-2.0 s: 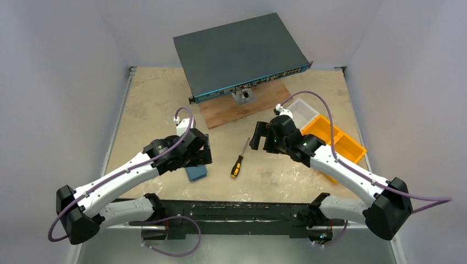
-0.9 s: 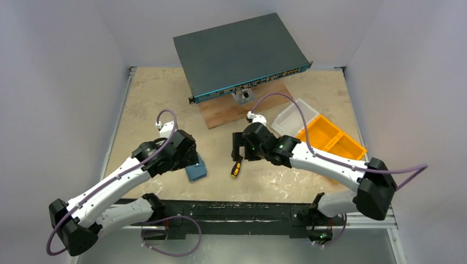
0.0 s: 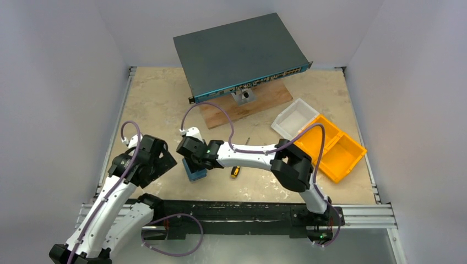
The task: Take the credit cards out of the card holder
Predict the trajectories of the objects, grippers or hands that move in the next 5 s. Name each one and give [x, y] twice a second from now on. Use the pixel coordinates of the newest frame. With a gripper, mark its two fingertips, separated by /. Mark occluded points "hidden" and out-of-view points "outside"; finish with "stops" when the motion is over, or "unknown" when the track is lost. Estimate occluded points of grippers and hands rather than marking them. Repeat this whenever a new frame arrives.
blue card holder: [195, 167] [195, 167] [199, 167] [203, 166] [204, 168] stops
robot's left gripper: [152, 179]/[172, 164] [156, 183]/[175, 167] [166, 179]/[183, 165] [192, 169]/[198, 165] [197, 169]/[199, 167] stops
robot's right gripper: [194, 166]/[203, 161] [194, 164]/[201, 160] [200, 162]/[201, 162] [206, 163]/[207, 163] [206, 164]/[207, 164] [208, 157]/[209, 157] [204, 165]/[209, 163] [204, 165]/[209, 163] [206, 165]/[210, 163] [210, 164]/[210, 164] [215, 163]/[216, 162]

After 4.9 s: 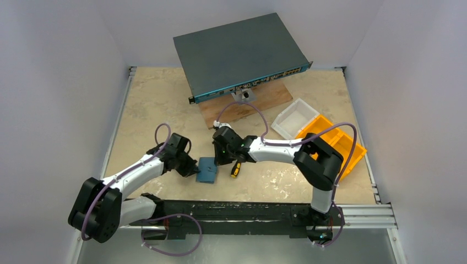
blue card holder: [207, 170] [207, 170] [207, 170] [207, 170] [207, 170] [207, 170] [198, 169] [196, 175] [204, 173] stops
robot's left gripper: [198, 171]/[198, 171] [197, 171]/[198, 170] [196, 171]/[196, 171] [196, 172]/[196, 171] [196, 172]/[196, 171] [196, 172]/[196, 171] [183, 168]/[189, 164] [179, 171]/[184, 169] [186, 172]/[188, 170] [192, 171]/[194, 170] [201, 167]/[203, 166]
robot's right gripper: [215, 163]/[216, 162] [204, 169]/[213, 165] [206, 170]/[214, 166] [209, 168]/[209, 168] [210, 166]/[211, 166] [212, 164]/[213, 164] [203, 154]/[203, 154] [202, 159]/[202, 159] [215, 163]/[216, 163] [215, 162]/[216, 162] [214, 159]/[220, 158]

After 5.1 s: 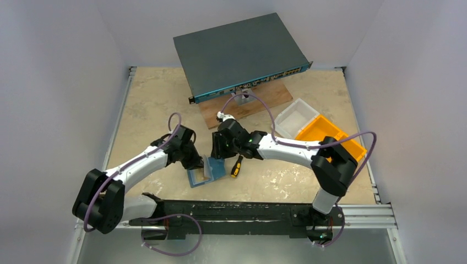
gold credit card: [200, 174] [202, 174] [202, 174] [202, 173] [202, 172] [202, 172] [203, 172] [203, 171] [207, 170] stops
robot's left gripper: [203, 165]/[204, 165] [213, 165]/[214, 164] [214, 167]/[216, 166] [208, 163]/[209, 162] [191, 173]/[192, 172] [191, 173]/[192, 172] [191, 173]/[192, 172] [194, 171]/[195, 170] [200, 168]/[200, 168] stops
robot's right gripper: [212, 155]/[219, 153] [219, 154]/[223, 153] [216, 164]/[217, 164] [220, 172]/[221, 172] [213, 171]/[215, 171] [208, 172]/[212, 172] [207, 170]/[211, 170] [206, 169]/[210, 169] [206, 169]/[209, 169] [210, 167]/[214, 168] [210, 167]/[211, 167]

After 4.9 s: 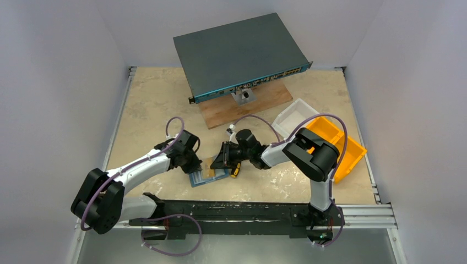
robot's right gripper: [210, 166]/[211, 167] [212, 166]/[212, 166] [215, 166]/[216, 166] [214, 165]/[215, 165] [218, 164]/[218, 165] [222, 163]/[223, 164] [215, 163]/[218, 163] stops

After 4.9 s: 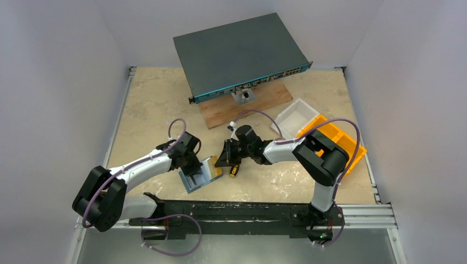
gold credit card: [215, 166] [219, 157] [254, 132] [282, 118] [290, 119] [292, 123] hidden [293, 125] stops
robot's left gripper: [200, 172]/[201, 171] [197, 170]/[199, 169] [192, 166]/[199, 163] [190, 164]/[198, 162] [191, 165]/[199, 163] [192, 165]/[200, 163] [181, 171]/[187, 166] [170, 171]/[176, 166] [170, 171]/[176, 165] [174, 171]/[180, 166] [180, 173]/[185, 168]
robot's right gripper: [216, 165]/[216, 165] [219, 159]/[220, 159] [252, 127]/[252, 127] [288, 115]/[288, 115] [291, 117]/[292, 118] [291, 112]/[296, 116] [259, 122]/[265, 124] [209, 160]/[216, 157] [193, 172]/[200, 168] [195, 175]/[203, 171] [197, 175]/[199, 174]

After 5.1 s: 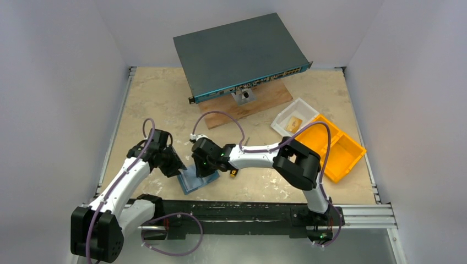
robot's left gripper: [181, 172]/[185, 168] [183, 174]/[184, 173] [188, 174]/[189, 174] [194, 172]/[194, 171] [197, 170]/[198, 170] [203, 168]/[203, 168] [210, 166]/[211, 166] [214, 169]/[219, 166] [212, 170]/[220, 165] [192, 167]/[198, 163] [192, 171]/[193, 171]
robot's right gripper: [198, 174]/[199, 174] [200, 174]/[200, 174] [200, 174]/[200, 174] [199, 172]/[203, 171] [197, 166]/[205, 164] [199, 160]/[208, 159] [206, 159]/[215, 157] [213, 159]/[222, 158] [215, 159]/[223, 157] [203, 168]/[209, 167] [203, 172]/[209, 171]

